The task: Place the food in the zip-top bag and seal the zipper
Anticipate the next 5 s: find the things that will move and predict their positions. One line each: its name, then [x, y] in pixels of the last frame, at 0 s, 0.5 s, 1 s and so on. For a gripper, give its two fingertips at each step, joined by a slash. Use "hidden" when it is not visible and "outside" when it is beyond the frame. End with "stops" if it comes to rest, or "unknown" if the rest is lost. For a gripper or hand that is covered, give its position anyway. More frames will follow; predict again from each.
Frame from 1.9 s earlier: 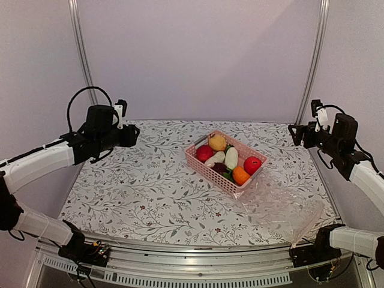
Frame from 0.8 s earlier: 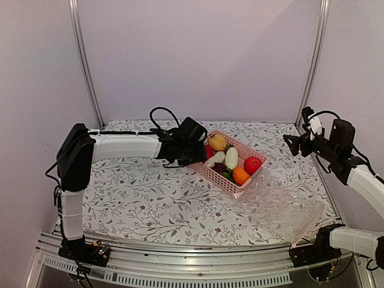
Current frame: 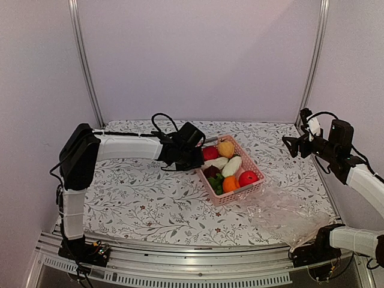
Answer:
pink plastic basket: [229, 170] [174, 169] [156, 167] stops
clear zip-top bag: [284, 213] [272, 205] [272, 205] [272, 205] [272, 205] [268, 202] [256, 189] [247, 179] [246, 178] [242, 175] [235, 161]
bright red tomato: [248, 180] [190, 182] [169, 180] stops
orange fruit: [231, 185] [170, 184] [150, 181] stops
white radish with large green leaves: [227, 172] [177, 171] [160, 169] [160, 169] [160, 169] [160, 169] [160, 169] [160, 169] [160, 169] [160, 169] hidden
dark purple round fruit: [212, 173] [160, 168] [144, 166] hidden hidden hidden [144, 166] [144, 166] [144, 166] hidden hidden
dark red apple: [210, 154] [173, 151] [158, 149] hidden hidden [158, 149] hidden hidden hidden hidden hidden
yellow pear: [226, 149] [189, 151] [175, 149] [175, 149] [175, 149] [175, 149] hidden hidden hidden hidden hidden
pale cabbage with green tip: [216, 163] [171, 161] [158, 159] hidden hidden hidden hidden [158, 159] hidden hidden hidden
robot's left gripper: [195, 164]/[199, 163] [151, 156]/[151, 156] [130, 150]/[139, 151] [185, 130]/[200, 135] [218, 184]/[231, 189] [234, 189]/[235, 190] [217, 149]/[224, 154] [200, 143]/[213, 152] [189, 145]/[204, 152] [185, 147]/[201, 153] [171, 155]/[188, 156]
robot's right gripper: [283, 138]/[301, 127] [282, 141]/[299, 129] [289, 175]/[295, 155] [295, 196]/[298, 176] [295, 200]/[299, 181] [295, 201]/[298, 183] [293, 200]/[295, 184] [280, 206]/[279, 193] [278, 203]/[277, 192] [273, 198]/[272, 192] [254, 157]/[254, 157]

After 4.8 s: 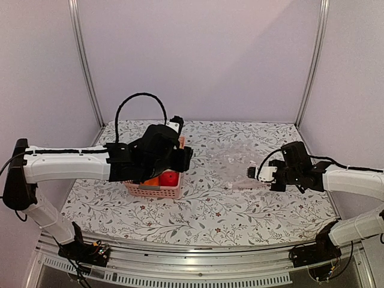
clear zip-top bag: [236, 164] [233, 157] [231, 152] [237, 148] [254, 133] [268, 120] [258, 134] [252, 141] [251, 141] [250, 141] [244, 143]
bright red tomato: [169, 180] hidden hidden hidden hidden [169, 180] [169, 180] [169, 180] [164, 168] [193, 148] [235, 145]
robot's left gripper: [176, 150]/[193, 153] [193, 160]/[210, 159] [214, 155]/[229, 151] [221, 156]/[221, 156] [222, 151]/[237, 152] [170, 148]/[190, 151] [157, 169]/[174, 171] [163, 175]/[177, 178] [157, 164]/[168, 165] [182, 143]/[192, 144] [228, 140]/[237, 141]
robot's right gripper: [261, 176]/[261, 176] [246, 147]/[246, 147] [239, 154]/[239, 154] [257, 137]/[257, 137] [276, 127]/[276, 127] [292, 112]/[292, 112] [266, 143]/[266, 143] [262, 147]/[262, 147] [262, 147]/[262, 147] [261, 147]/[261, 147] [254, 142]/[254, 142]

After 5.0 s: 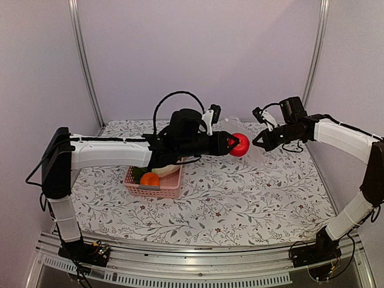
clear zip-top bag: [243, 143] [245, 151] [264, 163] [257, 157] [253, 154] [253, 141] [254, 130] [264, 125] [260, 134] [258, 144] [258, 149]
bright red tomato: [238, 145] [237, 145] [238, 145] [248, 158] [253, 163] [256, 154] [250, 144] [266, 142] [264, 147] [263, 150] [263, 153]
robot's left gripper: [229, 141]/[238, 141] [228, 143]/[236, 142] [227, 141]/[239, 139] [225, 129]/[243, 129] [219, 166]/[235, 164] [230, 151]/[230, 151] [241, 135]/[241, 135] [244, 126]/[256, 124] [191, 147]/[205, 150] [143, 143]/[164, 147] [140, 170]/[158, 173]
robot's right gripper: [254, 143]/[254, 143] [253, 149]/[253, 149] [253, 147]/[253, 147] [255, 145]/[255, 145] [255, 144]/[255, 144] [260, 137]/[260, 137] [277, 114]/[277, 114] [278, 114]/[278, 114] [273, 121]/[273, 121] [270, 139]/[270, 139] [272, 137]/[272, 137]

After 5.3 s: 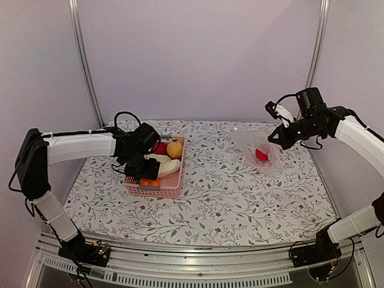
clear zip-top bag: [257, 149] [257, 149] [256, 149] [254, 148] [253, 148] [254, 145] [261, 131] [259, 134] [258, 137] [259, 139] [258, 141]
bright red tomato: [262, 154] [262, 154] [262, 154] [260, 155] [260, 157] [265, 160] [269, 158] [272, 154] stops
orange fruit: [150, 181] [154, 181] [164, 154] [210, 132] [244, 138] [255, 161] [263, 153] [263, 153] [264, 154] [264, 156] [264, 157]
robot's left gripper: [140, 175]/[157, 177] [146, 179]/[155, 180] [154, 149]/[162, 149] [201, 123]/[209, 124] [235, 133]/[243, 135] [226, 128]/[244, 129] [215, 114]/[235, 120] [155, 145]/[172, 145] [149, 154]/[162, 159] [157, 164]/[166, 173] [158, 169]/[166, 177]
robot's right gripper: [270, 139]/[270, 139] [269, 140]/[269, 140] [269, 138]/[269, 138] [260, 136]/[260, 136] [257, 136]/[257, 136] [258, 129]/[258, 129] [266, 114]/[266, 114] [264, 122]/[264, 122] [265, 122]/[265, 122] [267, 126]/[267, 126] [267, 127]/[267, 127]

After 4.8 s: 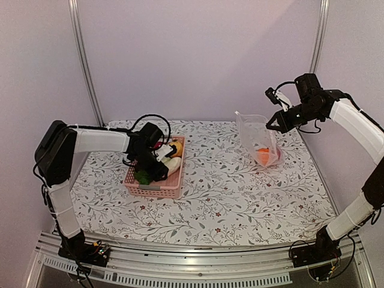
clear zip-top bag: [259, 140] [258, 142] [258, 142] [257, 143] [256, 144] [255, 146] [254, 148] [254, 148] [254, 149] [254, 149] [250, 156]
bright red tomato: [274, 155] [274, 155] [274, 155] [273, 155] [272, 155] [268, 156] [264, 156] [262, 156] hidden hidden [253, 194]
orange fruit: [264, 157] [263, 158] [263, 158] [262, 158] [261, 159] [260, 161] [255, 160] hidden [247, 154] hidden [232, 187]
white radish with large green leaves: [161, 170] [161, 165] [190, 147] [225, 147] [244, 156] [247, 156] [250, 157] [252, 161] [253, 163] [254, 164] [249, 173]
robot's left gripper: [156, 169]/[165, 179] [158, 164]/[165, 170] [172, 143]/[180, 147] [231, 145]/[237, 143] [244, 158]/[250, 151] [248, 156]/[251, 144] [255, 142]/[253, 113] [231, 109]/[256, 111] [251, 159]/[257, 178] [245, 164]/[248, 172] [257, 140]/[257, 140]
robot's right gripper: [267, 127]/[267, 127] [267, 128]/[267, 128] [267, 129]/[267, 129] [266, 130]/[266, 130] [264, 130]/[264, 130] [262, 130]/[262, 130] [262, 132]/[262, 132] [259, 130]/[259, 130] [258, 132]/[258, 132] [257, 134]/[257, 134] [261, 115]/[261, 115]

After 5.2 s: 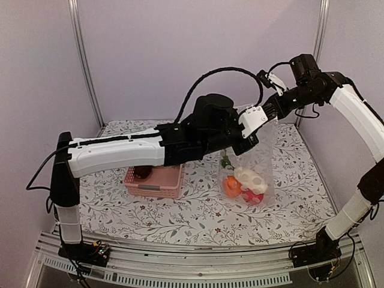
clear zip-top bag: [248, 159] [253, 154] [264, 138] [265, 131] [264, 140] [264, 148] [264, 151] stops
bright red tomato: [253, 194] [260, 185] [263, 170] [273, 142] [273, 145] [271, 149] stops
orange fruit: [232, 187] [240, 178] [246, 159] [260, 134] [259, 139] [257, 145] stops
white radish with large green leaves: [246, 176] [256, 173] [259, 159] [266, 141] [267, 148] [267, 156] [267, 158] stops
dark purple round fruit: [143, 169] hidden hidden [143, 169] [143, 169] [143, 169] [142, 169] [141, 169] [145, 165] [152, 157] [186, 142]
robot's left gripper: [260, 127]/[260, 127] [258, 130]/[267, 149] [210, 136]/[228, 156] [178, 141]/[198, 150] [164, 146]/[183, 148] [135, 151]/[153, 156] [140, 158]/[154, 165] [137, 160]/[151, 168] [138, 163]/[150, 170] [147, 151]/[160, 158] [201, 126]/[215, 134]
robot's right gripper: [261, 111]/[261, 111] [263, 114]/[263, 114] [280, 106]/[280, 106] [273, 114]/[273, 114] [269, 131]/[269, 131] [270, 134]/[270, 134] [271, 136]/[271, 136] [272, 137]/[272, 137] stops

